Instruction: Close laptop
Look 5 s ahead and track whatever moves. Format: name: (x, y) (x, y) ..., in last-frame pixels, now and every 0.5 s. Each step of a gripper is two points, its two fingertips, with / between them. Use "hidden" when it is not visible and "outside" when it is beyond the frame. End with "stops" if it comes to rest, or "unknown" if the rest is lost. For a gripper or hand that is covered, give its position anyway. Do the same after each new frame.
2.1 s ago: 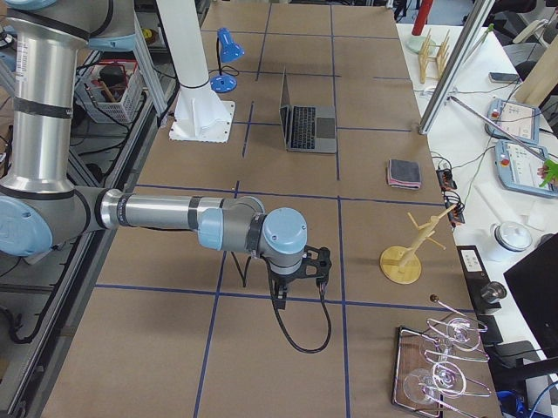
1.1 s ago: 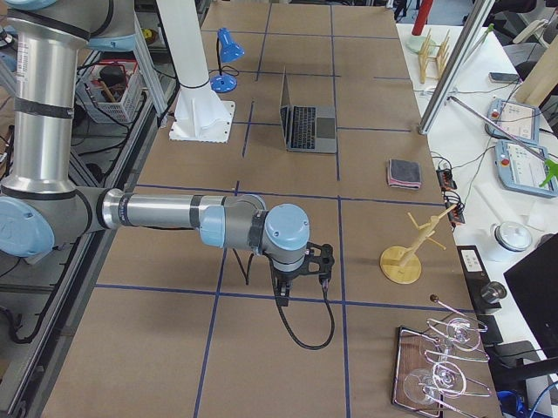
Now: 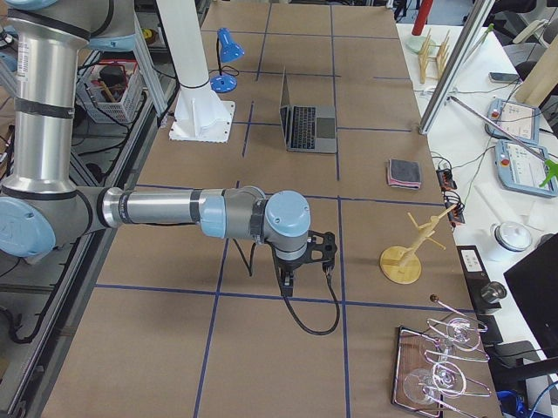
robot's left gripper: outside outside outside (275, 21)/(275, 21) (269, 44)/(269, 44) (271, 61)/(271, 61) (268, 76)/(268, 76) (271, 81)/(271, 81) (285, 79)/(285, 79) (294, 77)/(294, 77) (304, 80)/(304, 80)
robot's right gripper: (294, 248)/(293, 279) (304, 205)/(305, 235) (303, 150)/(302, 167) (276, 116)/(276, 116) (260, 102)/(260, 102) (259, 105)/(259, 105) (263, 106)/(263, 106) (268, 106)/(268, 106) (280, 106)/(280, 106) (292, 107)/(292, 107) (303, 112)/(303, 112)

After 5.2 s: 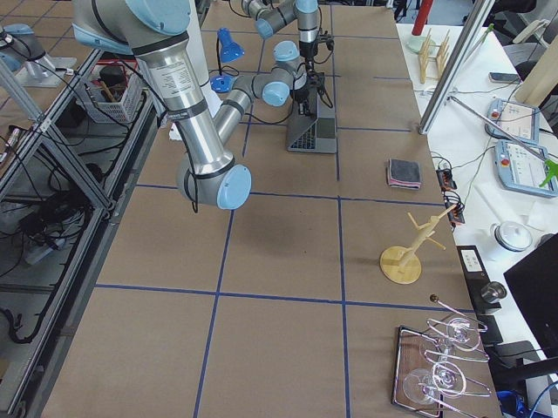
robot's left gripper: (310, 84)/(310, 84) (314, 89)/(314, 89) (316, 94)/(317, 94) (320, 101)/(320, 101) (323, 108)/(323, 108) (323, 109)/(323, 109) (326, 98)/(328, 103) (326, 56)/(329, 66) (327, 26)/(330, 36) outside/(327, 9) outside
robot's right gripper: (308, 115)/(308, 115) (316, 116)/(316, 116) (323, 121)/(323, 121) (328, 120)/(328, 120) (331, 118)/(331, 118) (333, 116)/(333, 116) (334, 111)/(333, 121) (327, 123)/(327, 142) (314, 164)/(320, 185) (310, 219)/(317, 247) (301, 247)/(307, 277)

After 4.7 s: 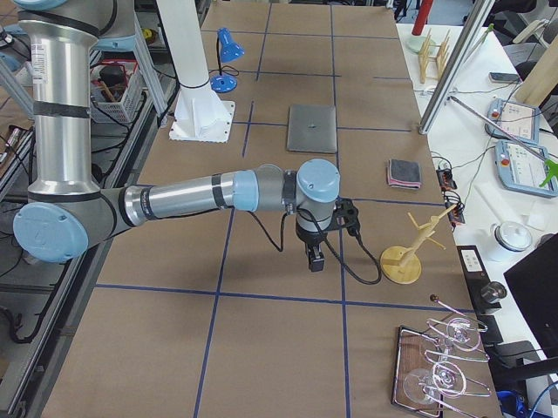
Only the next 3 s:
robot's left gripper: outside/(324, 2) outside outside stops
robot's right gripper: (305, 235)/(313, 265) (299, 251)/(305, 281) (295, 262)/(299, 294) (293, 276)/(295, 308) (296, 275)/(297, 307) stops

